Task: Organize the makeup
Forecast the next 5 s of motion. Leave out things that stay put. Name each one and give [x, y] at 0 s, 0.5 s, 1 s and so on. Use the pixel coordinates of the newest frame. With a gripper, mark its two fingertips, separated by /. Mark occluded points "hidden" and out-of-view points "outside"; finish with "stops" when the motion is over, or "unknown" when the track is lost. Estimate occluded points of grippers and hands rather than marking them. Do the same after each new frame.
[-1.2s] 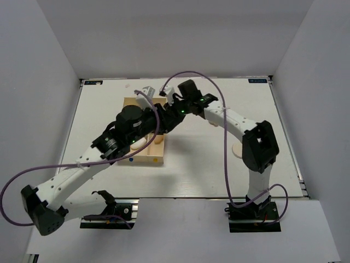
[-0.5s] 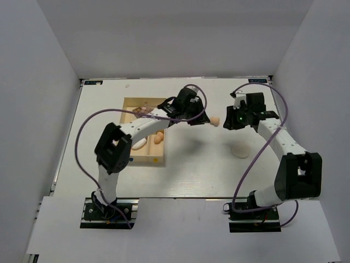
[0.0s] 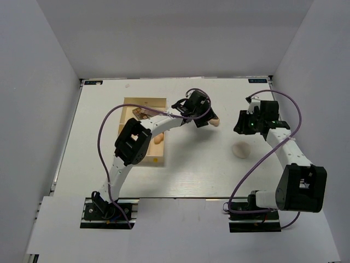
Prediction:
beige makeup sponge: [214, 122] [214, 122] [214, 122] [211, 120] [202, 114] hidden hidden [155, 147] stops
robot's left gripper: [208, 123]/[217, 118] [209, 127]/[217, 120] [211, 125]/[217, 117] [214, 121]/[215, 120] [192, 108]/[193, 108] [155, 127]/[157, 127] [148, 136]/[159, 134] [149, 132]/[162, 129] [150, 123]/[164, 119] [148, 126]/[162, 122] [144, 126]/[158, 122]
robot's right gripper: [234, 129]/[239, 129] [240, 128]/[244, 128] [241, 128]/[246, 129] [236, 128]/[250, 129] [236, 131]/[250, 130] [236, 139]/[249, 137] [238, 141]/[252, 138] [240, 139]/[254, 136] [244, 145]/[255, 142] [244, 148]/[249, 147] [240, 147]/[240, 147]

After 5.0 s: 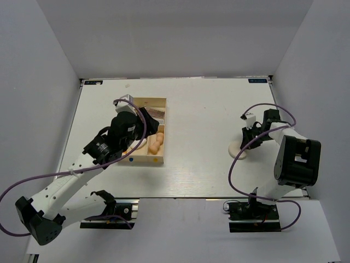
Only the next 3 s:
round cream powder puff: [237, 150] [208, 118] [166, 122] [154, 133] [154, 142] stops
robot's left gripper: [145, 126]/[158, 122] [144, 125]/[157, 120] [137, 125]/[149, 120] [134, 129]/[146, 123] [133, 131]/[145, 125] stops
robot's right gripper: [241, 148]/[241, 148] [213, 116]/[213, 116] [166, 119]/[166, 119] [152, 129]/[152, 129] [155, 138]/[156, 135] [155, 139]/[156, 126] [171, 118]/[178, 105]

